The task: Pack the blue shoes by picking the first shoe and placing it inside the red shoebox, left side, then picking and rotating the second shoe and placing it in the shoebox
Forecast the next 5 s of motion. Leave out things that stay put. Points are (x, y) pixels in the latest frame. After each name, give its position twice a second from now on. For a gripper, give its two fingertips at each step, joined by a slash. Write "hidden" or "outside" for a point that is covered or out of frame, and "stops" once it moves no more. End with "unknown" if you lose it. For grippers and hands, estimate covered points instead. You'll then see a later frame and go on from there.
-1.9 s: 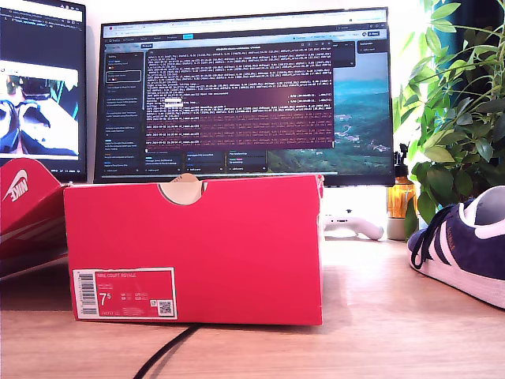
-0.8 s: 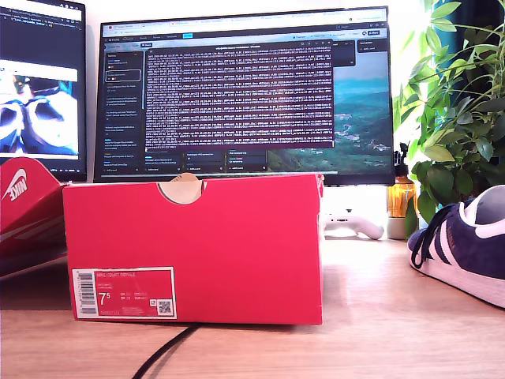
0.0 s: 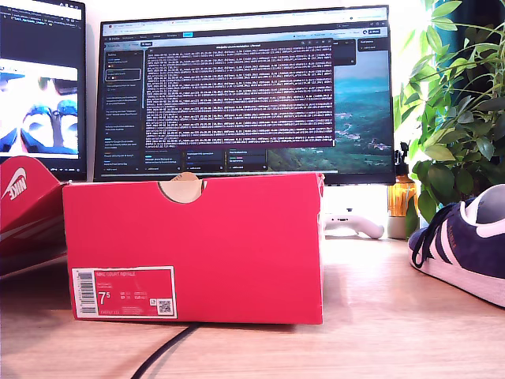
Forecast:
blue sneaker with white stripes: (469, 248) (469, 248) (469, 248) (469, 248) (441, 211) (352, 117) (293, 108) (238, 168) (214, 196) (194, 207) (195, 210)
red Nike shoebox: (181, 247) (181, 247) (183, 245) (185, 244) (188, 243) (189, 242) (189, 242) (189, 242) (195, 242) (192, 243) (187, 244)
left gripper: outside (14, 216)/(21, 209) (40, 227)/(46, 221) (66, 238)/(71, 232) (64, 244)/(68, 238) (62, 248)/(66, 241) (68, 244)/(73, 238) stops
right gripper: outside (488, 142)/(503, 148) (478, 201)/(500, 197) (469, 261)/(496, 245) (413, 225)/(439, 213) (311, 119)/(333, 115) (254, 103)/(274, 104) (201, 157)/(221, 161) (178, 182)/(198, 189) (154, 193)/(175, 200) (159, 195)/(179, 203)

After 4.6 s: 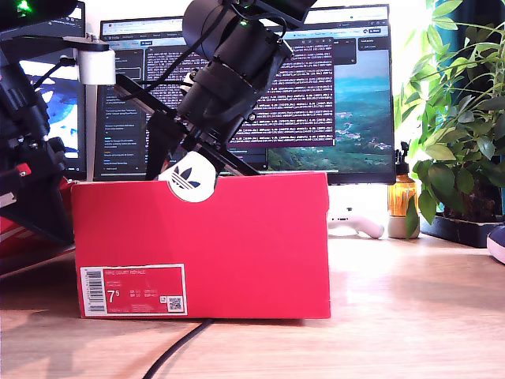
blue sneaker with white stripes: (188, 208) (196, 211) (195, 221) (183, 235) (178, 240) (175, 247) stops
right gripper: (147, 193)/(168, 200) (162, 195)/(182, 203) (167, 206)/(185, 215) (155, 218)/(176, 228) (138, 211)/(166, 227) (165, 172)/(189, 187) (196, 131)/(221, 142) (291, 120)/(328, 122) (336, 129)/(376, 129) (415, 144)/(461, 143) outside

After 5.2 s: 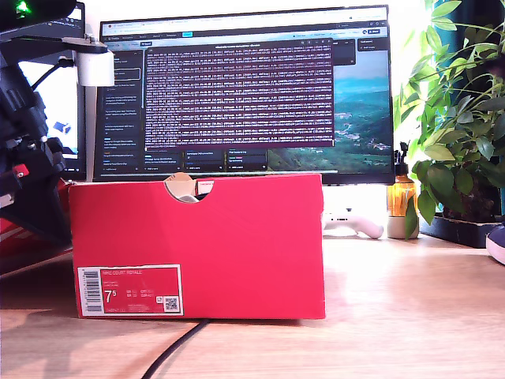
blue sneaker with white stripes: (500, 244) (500, 244) (500, 244) (500, 244) (500, 244) (500, 243) (491, 229) (466, 174) (424, 50) (391, 17) (316, 92)

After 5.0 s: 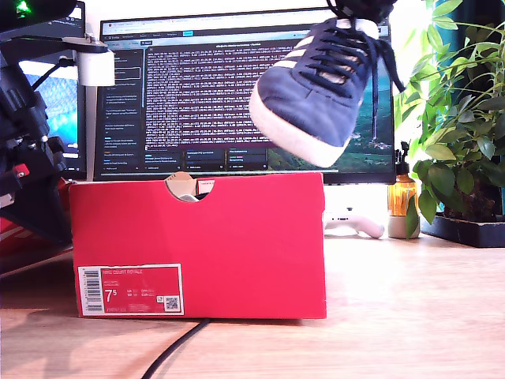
blue sneaker with white stripes: (316, 92) (286, 107) (275, 158) (274, 177) (273, 196) (272, 212) hidden hidden hidden hidden hidden
left gripper: (68, 246)/(73, 239) (68, 246)/(73, 239) (68, 246)/(73, 239) (68, 245)/(73, 239) (69, 244)/(74, 238) (70, 244)/(75, 237) (72, 243)/(77, 236) (41, 263)/(47, 256) (33, 214)/(40, 207) (33, 146)/(40, 140) (41, 100)/(47, 94)
right gripper: (341, 60)/(344, 55) (309, 85)/(312, 81) (290, 137)/(294, 133) (287, 156)/(291, 151) (284, 174)/(288, 169) (282, 185)/(287, 180) (284, 166)/(292, 160) (283, 116)/(292, 108) (308, 118)/(316, 112) (339, 136)/(346, 132) (383, 143)/(390, 140)

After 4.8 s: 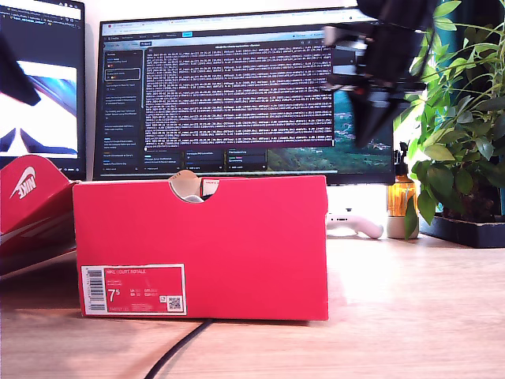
left gripper: (33, 105)/(40, 99) (52, 92)/(57, 86) (71, 94)/(77, 88) outside outside outside outside outside outside outside outside
right gripper: (357, 147)/(365, 144) (420, 137)/(428, 134) (470, 133)/(477, 130) (484, 155)/(491, 152) outside outside outside outside outside outside outside

